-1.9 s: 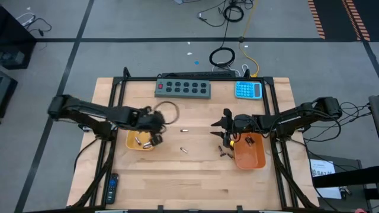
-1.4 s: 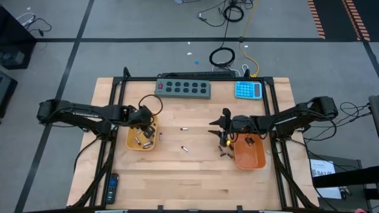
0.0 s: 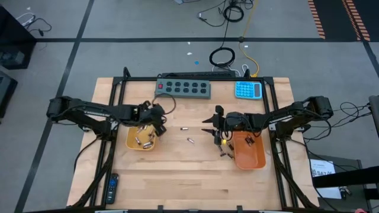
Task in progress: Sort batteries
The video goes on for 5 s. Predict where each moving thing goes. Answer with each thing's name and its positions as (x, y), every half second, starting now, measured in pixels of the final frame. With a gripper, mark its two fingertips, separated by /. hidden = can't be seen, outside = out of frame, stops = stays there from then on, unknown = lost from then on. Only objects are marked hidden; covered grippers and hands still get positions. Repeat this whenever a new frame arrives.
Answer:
silver battery: (191, 141) (193, 138) (195, 135) (196, 134) (196, 134) (196, 133) (196, 133) (196, 133) (196, 133) (196, 133) hidden
silver battery: (184, 128) hidden hidden hidden hidden hidden hidden (143, 137) (143, 137) (143, 137) hidden
robot's left gripper: (162, 114)/(165, 119) (181, 123)/(183, 128) (183, 124)/(184, 129) (185, 126)/(185, 127) (179, 123)/(179, 124) (147, 133)/(147, 134) (140, 133)/(141, 135) (150, 122)/(152, 127) (177, 114)/(179, 120) (182, 120)/(183, 126) (183, 124)/(184, 131)
robot's right gripper: (201, 129)/(202, 122) (200, 132)/(201, 125) (200, 135)/(200, 129) (199, 135)/(199, 129) (200, 135)/(201, 129) (201, 138)/(201, 131) (200, 137)/(200, 131) (203, 136)/(204, 130) (212, 141)/(213, 135) (223, 145)/(223, 139) (227, 147)/(229, 141)

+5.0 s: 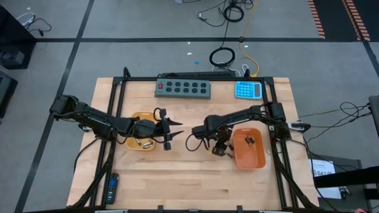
black and copper battery: (231, 147) (231, 147) hidden hidden hidden hidden hidden hidden hidden (241, 152) (240, 153)
robot's left gripper: (183, 124)/(184, 131) (183, 124)/(184, 131) (183, 125)/(184, 131) (182, 125)/(183, 132) (183, 126)/(183, 133) (181, 127)/(182, 134) (180, 128)/(181, 134) (180, 130)/(181, 136) stops
robot's right gripper: (227, 147)/(229, 141) (230, 150)/(232, 144) (227, 150)/(230, 144) (228, 149)/(230, 143) (228, 143)/(228, 143) (230, 140)/(230, 140) (244, 153)/(245, 150) (231, 149)/(234, 145) (222, 154)/(224, 150) (220, 150)/(222, 146) (221, 150)/(221, 148)

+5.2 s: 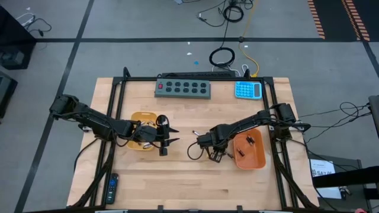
robot's left gripper: (179, 132)/(180, 138) (179, 132)/(180, 138) (187, 134)/(187, 141) (187, 138)/(187, 145) (187, 139)/(187, 146) (187, 139)/(187, 146) (186, 139)/(187, 146) (186, 139)/(186, 146) (186, 142)/(186, 149) stops
robot's right gripper: (221, 150)/(221, 149) (226, 140)/(227, 140) (238, 153)/(241, 149) (223, 157)/(226, 153) (223, 156)/(224, 152) (225, 158)/(225, 153) (224, 155)/(224, 155) (229, 149)/(229, 149) (242, 153)/(242, 152) (240, 156)/(241, 153) (219, 165)/(220, 161)

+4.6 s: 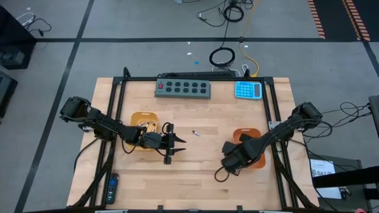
robot's left gripper: (186, 142)/(186, 149) (186, 144)/(185, 151) (185, 145)/(184, 152) (185, 146)/(184, 152) (185, 146)/(184, 152) (185, 145)/(185, 152) (184, 144)/(184, 151) (193, 132)/(192, 138) (197, 129)/(195, 135) (195, 133)/(195, 134) (186, 134)/(186, 134)
robot's right gripper: (235, 157)/(237, 154) (219, 165)/(220, 162) (224, 167)/(225, 164) (226, 167)/(226, 165) (220, 161)/(220, 161) (235, 150)/(236, 150) (244, 150)/(247, 146) (233, 140)/(236, 136) (230, 141)/(233, 137) (224, 143)/(227, 139) (216, 145)/(219, 141)

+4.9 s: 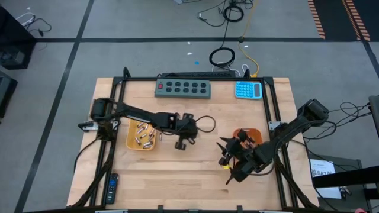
black and copper battery: hidden hidden (246, 151) (246, 151) (246, 151) (246, 151) (245, 149) (244, 150) (242, 154) (240, 158) (239, 162)
black and copper battery: hidden hidden (249, 149) (249, 149) (249, 149) (249, 148) (248, 147) (247, 148) (244, 151) (243, 155) (243, 157)
black and copper battery: hidden hidden (248, 146) (248, 146) (248, 146) (248, 146) (247, 145) (245, 145) (243, 148) (241, 151) (239, 153)
robot's left gripper: (193, 133)/(193, 133) (181, 132)/(181, 133) (195, 130)/(195, 134) (199, 133)/(199, 137) (204, 123)/(205, 128) (203, 125)/(204, 129) (203, 129)/(203, 133) stops
robot's right gripper: (217, 142)/(220, 138) (215, 145)/(218, 141) (238, 121)/(242, 117) (253, 120)/(257, 117) (260, 116)/(261, 112) (259, 118)/(259, 110) (267, 124)/(266, 116) (265, 127)/(265, 119) (259, 129)/(259, 123) (250, 132)/(250, 126) (256, 125)/(259, 119)

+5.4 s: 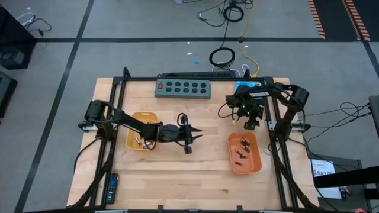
robot's left gripper: (202, 131)/(203, 135) (202, 131)/(203, 135) (201, 134)/(201, 138) (195, 140)/(194, 145) stops
robot's right gripper: (259, 126)/(261, 120) (261, 125)/(264, 120) (252, 117)/(255, 114) (259, 124)/(263, 122) (263, 122)/(265, 122) (267, 124)/(267, 123) (268, 125)/(268, 125) (259, 123)/(259, 123) (252, 118)/(252, 118) (230, 116)/(232, 115) (219, 125)/(223, 121)

